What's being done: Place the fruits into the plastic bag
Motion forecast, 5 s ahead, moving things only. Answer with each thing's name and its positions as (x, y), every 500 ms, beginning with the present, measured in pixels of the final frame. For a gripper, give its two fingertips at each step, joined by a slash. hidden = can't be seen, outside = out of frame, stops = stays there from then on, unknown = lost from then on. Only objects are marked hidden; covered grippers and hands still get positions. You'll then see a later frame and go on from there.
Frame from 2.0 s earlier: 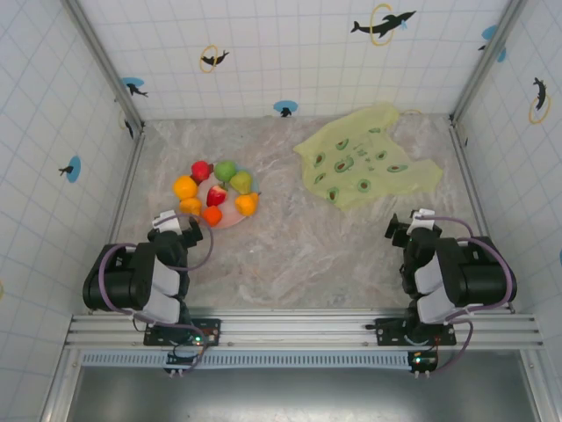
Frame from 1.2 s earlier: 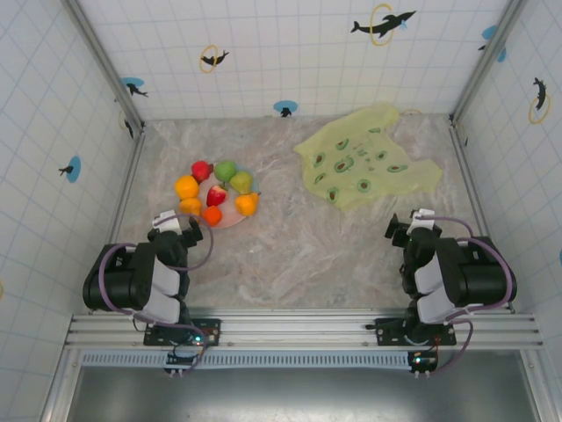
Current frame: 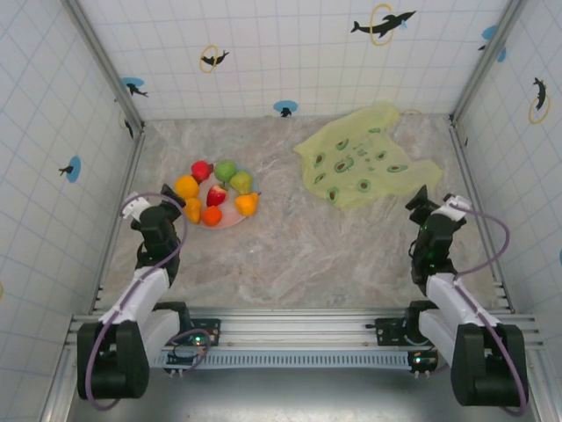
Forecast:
yellow-green avocado print plastic bag: (362, 161) (359, 160) (363, 155) (370, 142) (339, 141) (319, 176) (340, 201) (340, 206) (341, 206) stops
robot's left gripper: (144, 207)/(165, 186) (195, 191)/(216, 177) (197, 200)/(219, 187) (193, 201)/(217, 188) (188, 185)/(212, 173) (178, 176)/(205, 164) (187, 181)/(212, 169) (195, 187)/(219, 175) (195, 190)/(219, 179) (197, 195)/(221, 183) (205, 197)/(229, 187)
robot's right gripper: (424, 187)/(451, 204) (388, 177)/(409, 193) (398, 176)/(398, 177) (409, 122)/(409, 122) (336, 120)/(336, 119) (376, 137)/(376, 137) (374, 156)/(396, 147) (336, 166)/(366, 167) (336, 157)/(364, 162) (355, 152)/(367, 154) (369, 149)/(370, 149)

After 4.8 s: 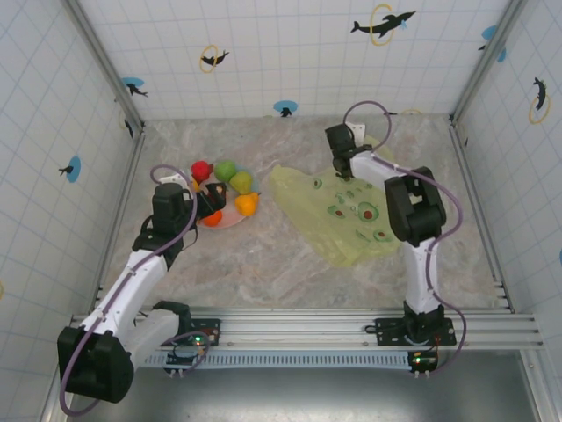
yellow-green avocado print plastic bag: (342, 206) (347, 205) (361, 206) (375, 206) (376, 205) (366, 206) (369, 205) (380, 204) (386, 202) (372, 210) (374, 215)
robot's left gripper: (200, 196)/(224, 185) (231, 194)/(256, 186) (274, 190)/(295, 185) (333, 239)/(351, 243) (319, 247)/(339, 261) (269, 208)/(292, 216) (248, 207)/(275, 209) (245, 206)/(272, 208) (253, 203)/(280, 207) (285, 187)/(311, 193) (305, 178)/(306, 178)
robot's right gripper: (363, 151)/(363, 152) (379, 161)/(392, 163) (397, 199)/(420, 208) (394, 181)/(413, 192) (389, 161)/(417, 163) (319, 175)/(347, 170) (316, 185)/(342, 178) (343, 187)/(345, 187) (360, 181)/(361, 181) (344, 192)/(344, 192) (341, 196)/(343, 195)

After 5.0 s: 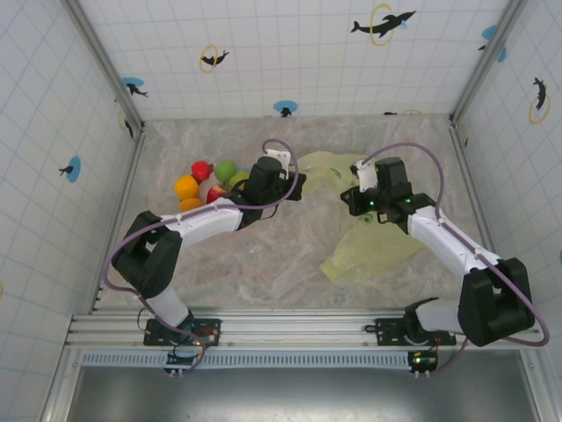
yellow-green avocado print plastic bag: (374, 215) (377, 222) (379, 224) (378, 222) (372, 212) (357, 206) (355, 207) stops
robot's left gripper: (304, 178)/(306, 178) (314, 183)/(314, 183) (316, 183)/(316, 183) (313, 179)/(313, 179) (304, 179)/(304, 179) (292, 180)/(297, 180) (265, 189)/(289, 191) (225, 200)/(252, 196) (230, 202)/(258, 203) (236, 208)/(257, 209) (238, 205)/(255, 205)
robot's right gripper: (341, 196)/(343, 196) (338, 192)/(349, 190) (337, 198)/(354, 191) (348, 208)/(366, 201) (362, 198)/(362, 198) (354, 182)/(355, 182) (349, 182)/(349, 182) (342, 180)/(342, 180) stops

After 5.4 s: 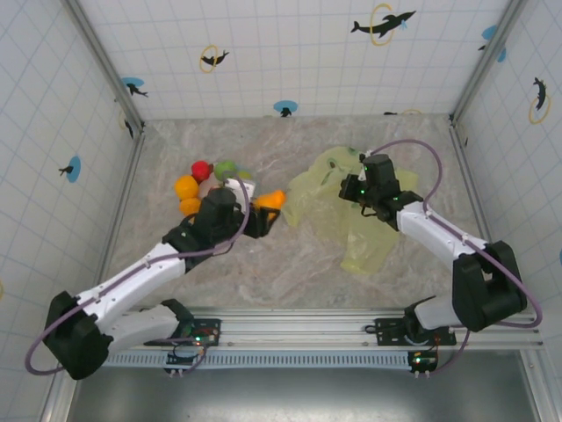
yellow-green avocado print plastic bag: (350, 206) (341, 204) (324, 210) (320, 213) (323, 214) (332, 215) (342, 216) (348, 213) (349, 205) (349, 197) (346, 208)
yellow pear with stem: (268, 202) (309, 232) (312, 220) (311, 215) (316, 216) (334, 219) (351, 222) (361, 224) (360, 226) (359, 228) (375, 213)
robot's left gripper: (261, 207)/(278, 212) (306, 243)/(321, 253) (299, 225)/(317, 231) (307, 217)/(325, 221) (313, 211)/(333, 212) (309, 212)/(332, 218) (277, 235)/(299, 240) (303, 229)/(318, 231) (325, 228)/(325, 228) (327, 220)/(327, 220) (301, 234)/(308, 236)
robot's right gripper: (342, 183)/(342, 183) (333, 176)/(333, 176) (323, 184)/(324, 185) (318, 193)/(318, 193) (324, 198)/(324, 199) (345, 191)/(345, 191) (349, 195)/(349, 195) (349, 195)/(349, 196) (354, 196)/(354, 196) (379, 165)/(379, 165) (366, 181)/(366, 181)

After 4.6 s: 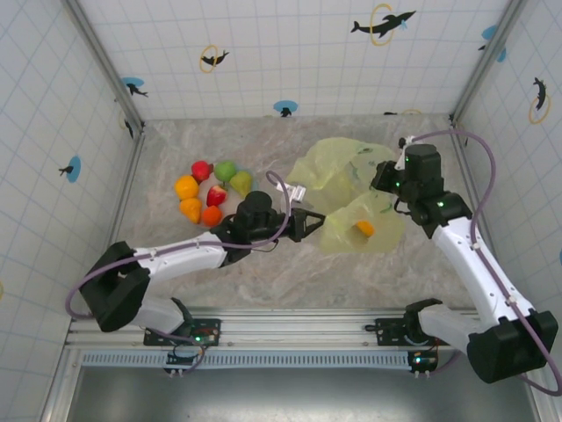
yellow-green avocado print plastic bag: (351, 195) (344, 212) (339, 217) stops
yellow pear with stem: (364, 228) (378, 210) (379, 214) stops
small tangerine: (212, 215) (212, 215) hidden hidden hidden hidden hidden (294, 244) (310, 227) (327, 218) (340, 216)
robot's left gripper: (326, 220)/(326, 220) (296, 235)/(305, 238) (241, 214)/(264, 215) (200, 218)/(226, 211) (203, 221)/(228, 215) (208, 218)/(228, 213) (212, 216)/(228, 212) (267, 242)/(281, 245) (306, 227)/(319, 232) (322, 212)/(335, 215) (339, 199)/(353, 199)
robot's right gripper: (379, 167)/(379, 167) (363, 182)/(363, 182) (351, 184)/(351, 184) (347, 181)/(347, 181) (345, 182)/(345, 182) (345, 183)/(345, 183) (345, 183)/(345, 183) (344, 181)/(344, 181) (340, 183)/(340, 183) (336, 185)/(336, 185) (333, 184)/(333, 184)

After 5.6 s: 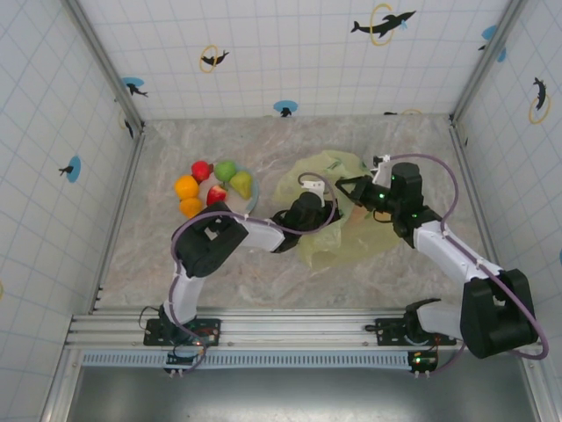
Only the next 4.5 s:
yellow-orange pear: (191, 209) (191, 209) (191, 209) (191, 209) hidden (191, 209) (191, 209) (192, 209) (192, 208) (240, 218)
large orange: (185, 186) (185, 186) (185, 186) (185, 186) (185, 186) (186, 185) (186, 185) (186, 185) (186, 186) (187, 197)
robot's left gripper: (335, 204)/(354, 203) (314, 217)/(331, 222) (278, 232)/(296, 240) (228, 211)/(251, 210) (176, 217)/(202, 205) (180, 214)/(205, 203) (182, 216)/(204, 208) (183, 213)/(201, 206) (185, 211)/(202, 204) (234, 216)/(250, 214)

